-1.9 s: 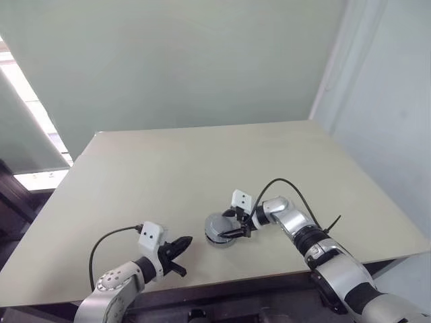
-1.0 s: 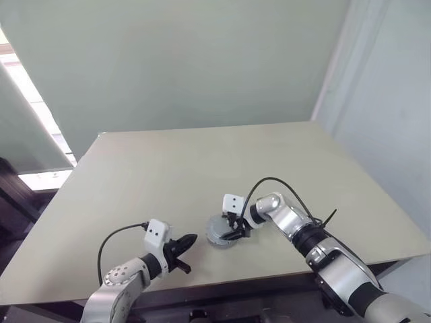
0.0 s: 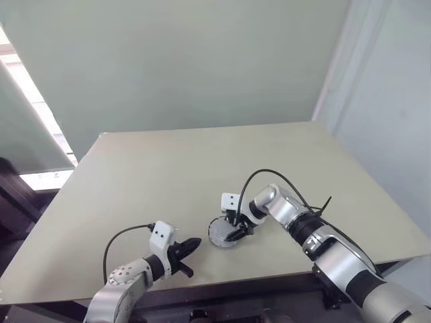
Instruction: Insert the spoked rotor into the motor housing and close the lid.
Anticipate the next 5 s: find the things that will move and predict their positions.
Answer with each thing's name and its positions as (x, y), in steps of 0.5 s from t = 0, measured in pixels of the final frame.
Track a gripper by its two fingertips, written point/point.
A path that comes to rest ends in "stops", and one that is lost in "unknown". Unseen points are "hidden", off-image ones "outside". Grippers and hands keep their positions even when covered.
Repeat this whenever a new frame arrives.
left gripper: (201, 239)/(200, 242) (201, 239)/(200, 242) (201, 238)/(200, 240) (201, 237)/(200, 240) (204, 236)/(202, 239) (207, 235)/(206, 238) (210, 233)/(208, 237) (211, 233)/(209, 236) (212, 232)/(211, 235) (214, 232)/(213, 235) (216, 231)/(215, 234)
right gripper: (224, 240)/(224, 218) (221, 238)/(223, 217) (219, 238)/(221, 217) (218, 238)/(220, 217) (218, 238)/(220, 218) (218, 238)/(220, 218) (219, 238)/(220, 218) (219, 239)/(220, 218) (221, 235)/(224, 216) (227, 220)/(238, 208) (233, 221)/(238, 214)

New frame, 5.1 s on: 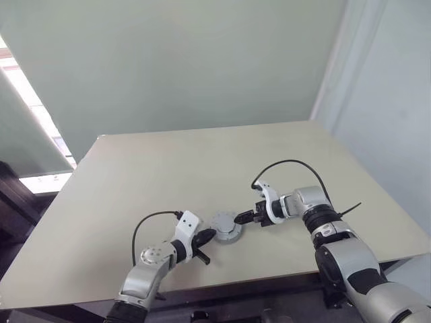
gray round motor lid: (226, 224) (223, 225) (218, 227) (217, 227) (213, 223) (211, 221) (206, 223) (199, 226) (195, 223) (196, 216) (197, 214)
gray round motor housing: (226, 229) (223, 229) (219, 231) (218, 231) (216, 227) (215, 225) (209, 228) (203, 231) (198, 227) (198, 221) (199, 218)
left gripper: (216, 231)/(215, 233) (213, 231)/(212, 234) (210, 232)/(209, 235) (208, 233)/(207, 236) (207, 233)/(206, 236) (206, 230)/(205, 233) (198, 226)/(197, 229) (189, 221)/(188, 225) (187, 214)/(186, 220) (190, 207)/(190, 216) (194, 205)/(193, 214)
right gripper: (234, 221)/(238, 215) (225, 215)/(239, 225) (222, 215)/(235, 226) (217, 219)/(232, 230) (223, 215)/(228, 221) (222, 213)/(226, 218) (218, 215)/(221, 221) (213, 219)/(216, 225) (208, 215)/(212, 221) (209, 208)/(213, 215) (210, 206)/(213, 213)

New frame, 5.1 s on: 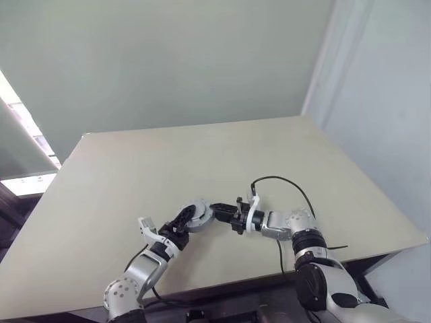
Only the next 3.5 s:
gray round motor lid: (197, 213) (199, 213) (178, 209) (152, 202) (137, 204) (131, 206) (124, 212) (119, 217)
gray round motor housing: (199, 218) (200, 218) (180, 213) (154, 206) (140, 209) (134, 210) (126, 216) (120, 221)
left gripper: (195, 205)/(193, 214) (194, 206)/(193, 214) (175, 200)/(175, 208) (152, 194)/(153, 202) (138, 196)/(141, 204) (133, 197)/(136, 205) (119, 201)/(123, 211) (108, 205)/(112, 217)
right gripper: (210, 206)/(213, 213) (207, 202)/(215, 218) (211, 202)/(212, 222) (216, 205)/(207, 227) (218, 206)/(205, 230) (222, 206)/(208, 229) stops

